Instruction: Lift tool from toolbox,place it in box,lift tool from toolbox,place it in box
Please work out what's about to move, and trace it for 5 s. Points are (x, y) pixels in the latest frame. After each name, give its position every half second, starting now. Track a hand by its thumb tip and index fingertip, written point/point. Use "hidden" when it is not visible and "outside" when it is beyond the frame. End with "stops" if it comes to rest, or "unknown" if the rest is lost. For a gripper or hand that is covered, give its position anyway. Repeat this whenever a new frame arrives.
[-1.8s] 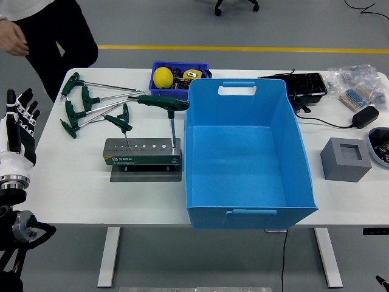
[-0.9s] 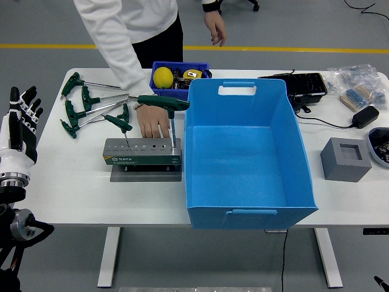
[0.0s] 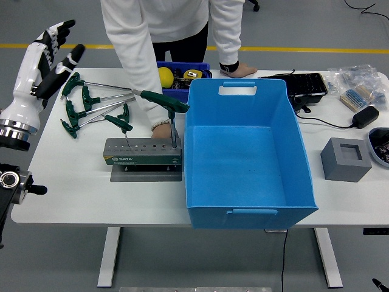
large green T-handle hex key: (168, 112) (168, 112) (168, 112) (168, 112) (168, 112) (168, 112) (168, 112) (174, 116) (175, 116) (174, 105) (174, 96)
left robot hand: (81, 46)/(74, 22) (173, 124)/(179, 80) (183, 138)/(190, 96) (176, 130)/(174, 93) (176, 125)/(163, 92) (181, 122)/(166, 92) (190, 121)/(171, 93) (202, 125)/(182, 99) (203, 125)/(183, 97) (203, 111)/(181, 83) (197, 93)/(178, 69)
human hand on the left: (173, 142)/(164, 150) (173, 142)/(164, 150) (173, 142)/(164, 150) (173, 142)/(164, 150) (173, 142)/(164, 150) (173, 142)/(164, 150) (173, 142)/(164, 150) (174, 142)/(166, 150) (175, 144)/(167, 151) (176, 141)/(167, 149) (165, 138)/(157, 145)

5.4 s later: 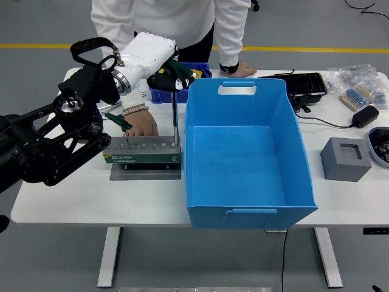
large green T-handle hex key: (173, 89) (184, 52) (237, 74) (268, 114) (265, 129) (247, 151) (239, 164) stops
left robot hand: (193, 79)/(176, 58) (209, 39)/(190, 16) (265, 66)/(250, 33) (296, 112)/(285, 77) (287, 128)/(278, 98) (280, 136)/(276, 113) (248, 131)/(245, 108) (197, 123)/(192, 95) (154, 139)/(143, 119) (148, 156)/(132, 139) (142, 153)/(126, 136)
human hand on the left: (157, 136)/(149, 142) (151, 135)/(141, 140) (148, 135)/(137, 140) (150, 136)/(141, 141) stops

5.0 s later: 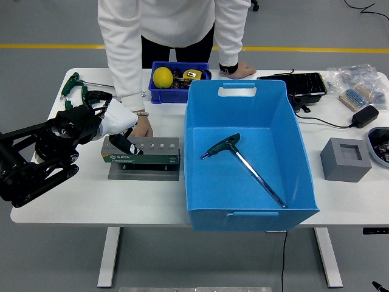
small green T-handle hex key: hidden hidden hidden hidden (131, 122) (148, 94) (183, 64) (222, 124) (235, 176) (224, 200) (224, 200)
grey and green metal tool rack: (141, 158) (140, 157) (141, 157) (145, 159) (150, 160) stops
left robot hand: (142, 153)/(126, 136) (141, 152)/(123, 135) (143, 152)/(125, 134) (146, 150)/(128, 133) (148, 142)/(134, 121) (167, 109)/(150, 91) (208, 74)/(180, 59) (244, 135)/(220, 120) (259, 189)/(246, 163) (246, 158)/(248, 121) (169, 74)/(162, 51)
human hand on the left: (152, 136)/(143, 141) (150, 135)/(142, 141) (141, 117)/(131, 123) (122, 72)/(111, 81) (105, 30)/(101, 35) (94, 19)/(91, 22) (74, 3)/(71, 5) outside outside outside outside
human hand on the right: (244, 64)/(256, 71) (244, 64)/(256, 71) (244, 64)/(256, 71) (244, 64)/(256, 71) (230, 68)/(238, 69) (226, 38)/(229, 46) (167, 12)/(174, 16) (119, 23)/(109, 29) (4, 46)/(11, 48) outside outside

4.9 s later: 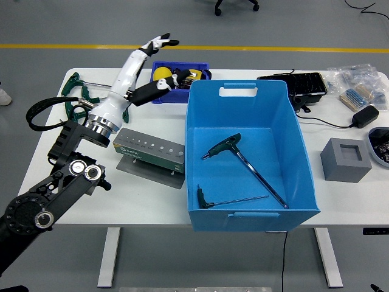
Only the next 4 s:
left robot hand: (189, 72)/(177, 43) (88, 80)/(101, 85) (61, 95)/(88, 100) (55, 85)/(81, 86) (45, 82)/(70, 82) (44, 82)/(70, 83) (47, 83)/(74, 86) (46, 83)/(73, 86) (49, 85)/(77, 86)

